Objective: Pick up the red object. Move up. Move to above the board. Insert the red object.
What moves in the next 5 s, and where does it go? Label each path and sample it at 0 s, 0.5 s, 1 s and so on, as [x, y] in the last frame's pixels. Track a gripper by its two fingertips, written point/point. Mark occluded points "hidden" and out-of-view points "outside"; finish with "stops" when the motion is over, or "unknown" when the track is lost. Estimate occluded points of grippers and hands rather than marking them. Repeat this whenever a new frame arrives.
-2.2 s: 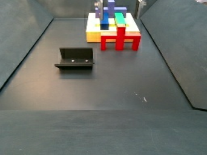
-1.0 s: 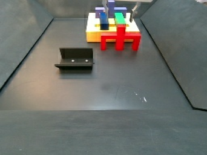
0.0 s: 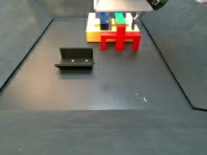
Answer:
red three-legged block: [120, 38] [121, 38] [122, 38] [122, 37] [122, 38] [125, 19] [127, 1] hidden hidden hidden [111, 5]
gripper: [110, 29]/[131, 29] [116, 29]/[126, 29] [117, 29]/[126, 29] [117, 28]/[126, 28] [116, 29]/[126, 29] [118, 11]/[128, 11] outside outside outside outside outside

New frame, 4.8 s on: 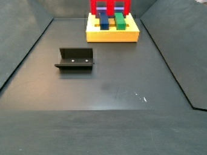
red three-legged block: [110, 4] [112, 8] [114, 9] [113, 12] [113, 14] stops
gripper: outside outside outside [109, 3]/[118, 4] [109, 5]/[117, 5] stops

